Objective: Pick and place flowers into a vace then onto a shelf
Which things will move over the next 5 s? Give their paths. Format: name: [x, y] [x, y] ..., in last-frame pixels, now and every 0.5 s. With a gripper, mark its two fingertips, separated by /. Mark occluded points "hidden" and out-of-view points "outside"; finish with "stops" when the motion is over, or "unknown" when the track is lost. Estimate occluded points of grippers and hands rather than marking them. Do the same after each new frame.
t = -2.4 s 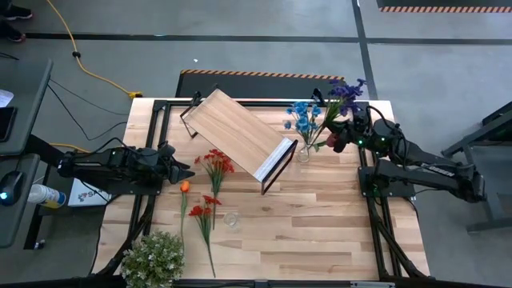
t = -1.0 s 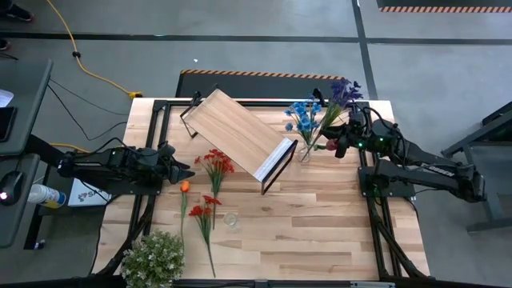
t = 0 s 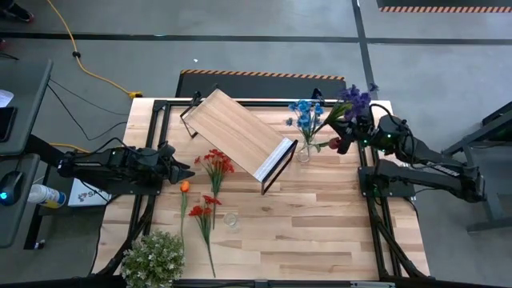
purple flower bunch: [342, 110] [342, 110] [334, 111] [332, 113] [330, 121] [328, 130] [325, 134] stops
robot's right gripper: [327, 121]/[327, 120] [327, 122]/[327, 121] [320, 126]/[321, 125] [321, 128]/[321, 127] [320, 133]/[321, 131] [318, 139]/[320, 135] [320, 144]/[321, 140] [329, 142]/[330, 138] [342, 134]/[344, 129] [352, 120]/[353, 114] [352, 114]/[352, 108]

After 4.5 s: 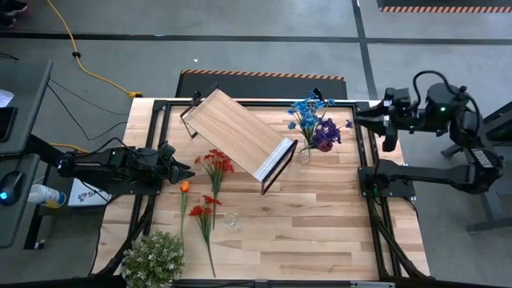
robot's left gripper: [189, 167]/[195, 174] [196, 163]/[196, 165] [197, 152]/[191, 155] [198, 154]/[206, 161] [194, 165]/[209, 172] [200, 168]/[217, 176] [204, 178]/[222, 184] [207, 179]/[225, 183] [202, 183]/[221, 186] stops
robot's right gripper: [352, 120]/[353, 114] [352, 114]/[352, 108] [345, 111]/[344, 105] stops

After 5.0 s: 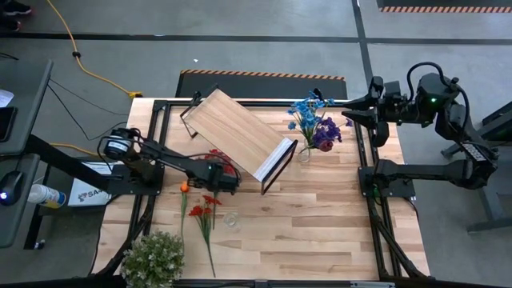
red flower bunch: [215, 174] [215, 174] [214, 174] [211, 172] [204, 170] [198, 163] [204, 154] [210, 142] [214, 151] [220, 167] [227, 179]
robot's left gripper: [206, 183]/[224, 185] [207, 185]/[223, 186] [211, 183]/[218, 183] [216, 175]/[217, 175] [209, 176]/[211, 176] [201, 172]/[203, 172] [205, 166]/[207, 165] [214, 151]/[216, 151] [220, 156]/[222, 157] [225, 180]/[227, 181] [230, 185]/[232, 187]

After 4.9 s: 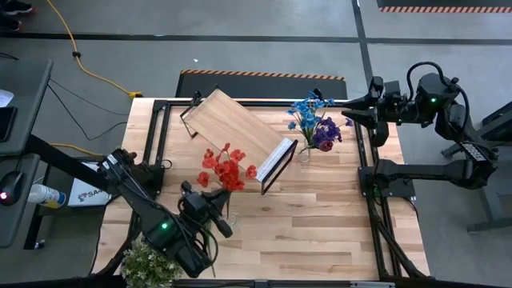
red flower bunch: [227, 178] [228, 180] [228, 182] [229, 184] [229, 185] [228, 186] [228, 187] [228, 200] stops
robot's left gripper: [230, 185]/[232, 186] [231, 188]/[233, 189] [231, 190]/[233, 192] [231, 193]/[234, 195] [231, 194]/[234, 197] [231, 196]/[234, 198] [230, 197]/[234, 200] [227, 196]/[237, 204] [222, 198]/[237, 209] [219, 204]/[235, 218] [213, 215]/[229, 230]

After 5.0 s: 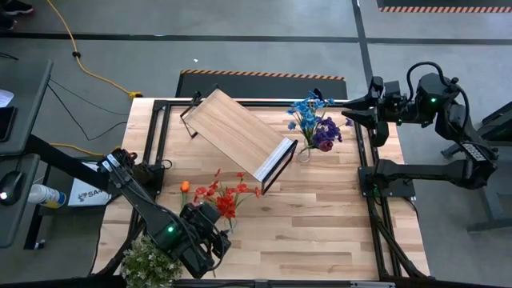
robot's left gripper: [213, 215]/[229, 230] [206, 225]/[224, 237] [201, 232]/[220, 242] [195, 239]/[216, 244] [194, 228]/[215, 233] [201, 236]/[223, 237] [200, 243]/[221, 243] [201, 244]/[221, 244] [202, 244]/[222, 245] [203, 244]/[222, 245] [209, 246]/[221, 247]

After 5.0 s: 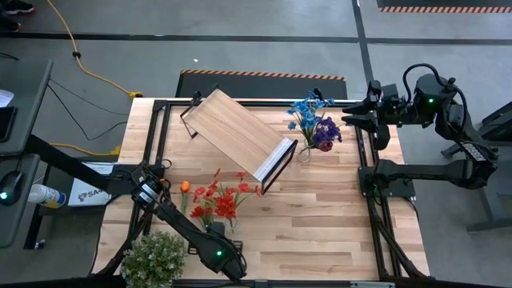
red flower bunch: [207, 225] [210, 226] [215, 224] [208, 219] [206, 214] [205, 214] [205, 216] [204, 217] [200, 220] [194, 224] [190, 225]
robot's left gripper: [209, 246]/[221, 247] [213, 247]/[220, 247] [214, 248]/[216, 248] [203, 245]/[205, 245] [204, 238]/[205, 238] [207, 240]/[209, 239] [205, 245]/[207, 245] [204, 245]/[206, 245] [197, 251]/[198, 250] [189, 255]/[191, 254] [179, 258]/[181, 258]

